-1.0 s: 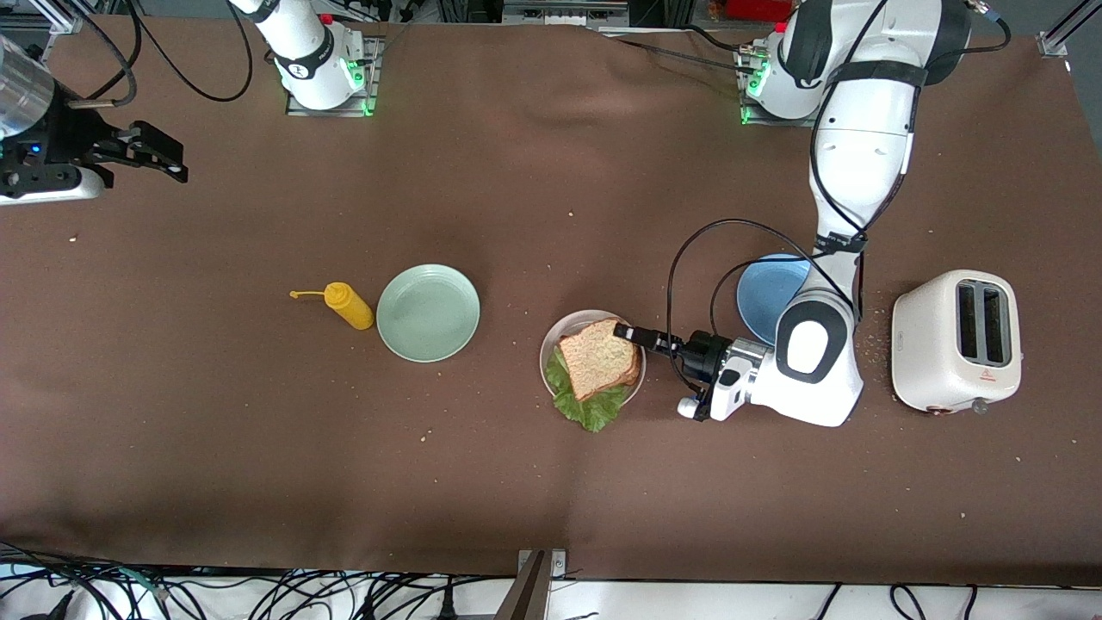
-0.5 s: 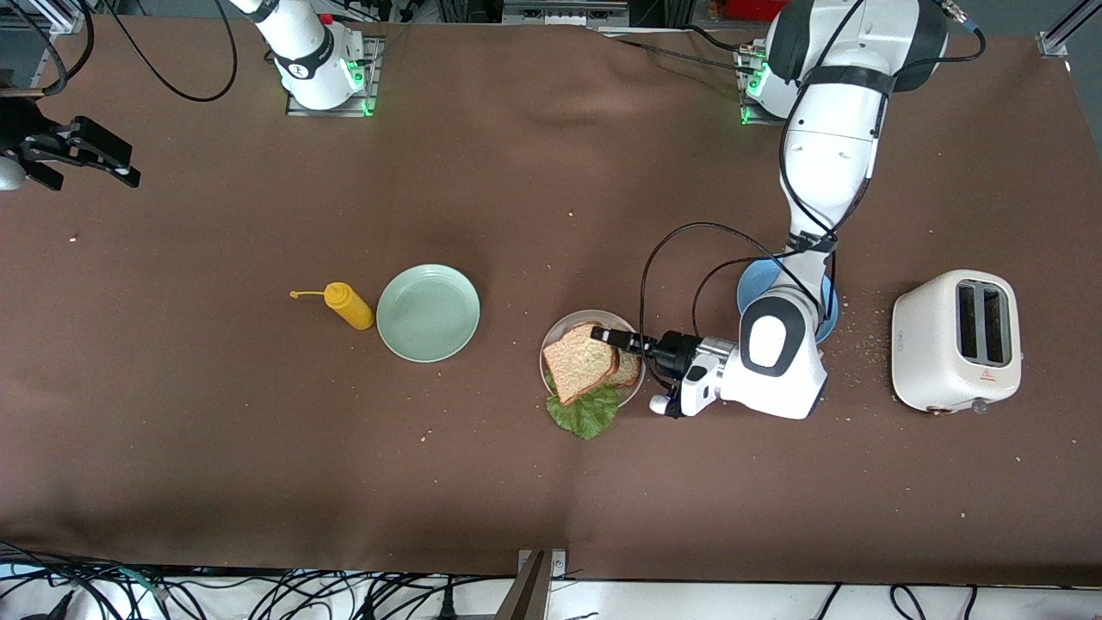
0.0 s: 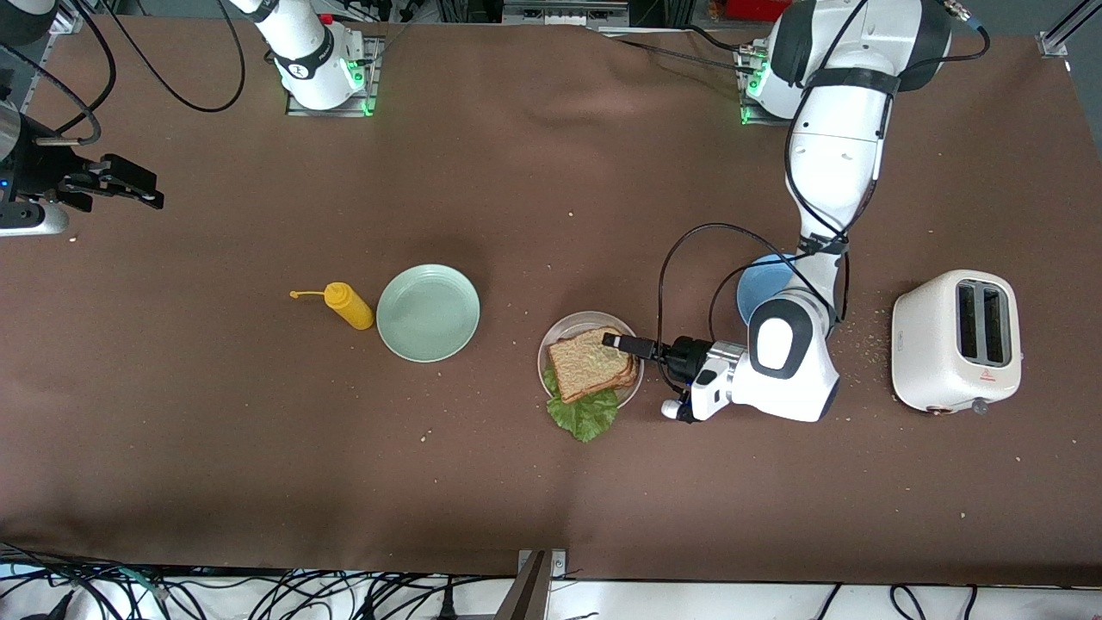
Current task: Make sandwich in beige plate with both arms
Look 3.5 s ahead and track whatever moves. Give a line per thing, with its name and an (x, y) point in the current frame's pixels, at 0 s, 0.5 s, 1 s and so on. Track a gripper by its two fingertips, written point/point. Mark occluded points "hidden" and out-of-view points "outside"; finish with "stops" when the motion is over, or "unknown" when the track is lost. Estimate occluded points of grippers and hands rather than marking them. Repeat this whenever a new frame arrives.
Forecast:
robot's left gripper: (603, 338)/(623, 344) (656, 340)/(684, 344) (762, 324)/(797, 327) (850, 303)/(901, 311) (924, 295)/(978, 297) (912, 307)/(978, 312) (935, 238)/(1007, 243) (953, 215)/(1025, 219)
robot's right gripper: (92, 205)/(158, 203) (88, 216)/(156, 213) (82, 217)/(151, 213) stops

